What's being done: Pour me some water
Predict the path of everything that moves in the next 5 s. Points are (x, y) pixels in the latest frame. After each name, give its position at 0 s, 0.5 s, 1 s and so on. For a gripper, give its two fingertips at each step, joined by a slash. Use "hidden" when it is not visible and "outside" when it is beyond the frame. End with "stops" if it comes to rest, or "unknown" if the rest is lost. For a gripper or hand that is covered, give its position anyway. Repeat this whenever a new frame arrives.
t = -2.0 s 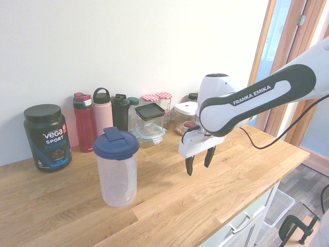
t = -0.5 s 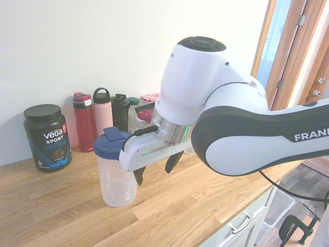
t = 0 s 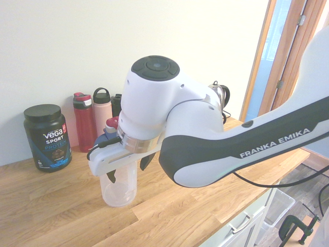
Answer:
clear pitcher with blue lid: (117, 167) (117, 167) (118, 165) (121, 161) (125, 157) (175, 141) (221, 136) (236, 126) (242, 113) (233, 118) (233, 125)
robot gripper: (114, 183)/(142, 170) (116, 177)/(140, 167) (120, 177)/(137, 169) (126, 173)/(140, 166) (134, 168)/(145, 162) (191, 146)/(198, 141) (239, 137)/(243, 133) (253, 124)/(255, 121) (257, 108)/(258, 105) (244, 109)/(246, 106) (240, 114)/(243, 110)

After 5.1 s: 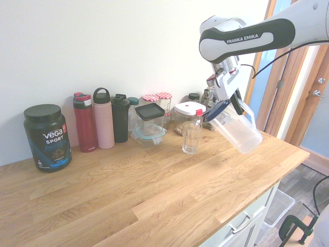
clear pitcher with blue lid: (234, 126) (232, 126) (230, 125) (239, 126) (238, 131) (231, 137) (203, 141) (170, 145) (135, 148) (126, 154) (126, 154)
robot gripper: (240, 114)/(243, 111) (237, 115)/(239, 111) (235, 113)/(239, 109) (250, 118)/(254, 115) (249, 129)/(254, 126) (241, 140)/(249, 137) (214, 149)/(224, 145) (177, 154)/(187, 150) (137, 157)/(147, 154) (129, 165)/(139, 162) (131, 165)/(140, 163)

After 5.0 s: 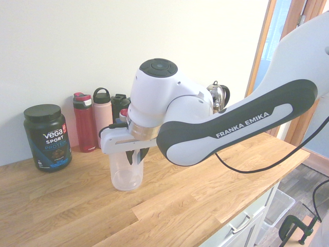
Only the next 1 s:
robot gripper: (131, 165)/(140, 163) (153, 169)/(168, 161) (175, 173)/(196, 158)

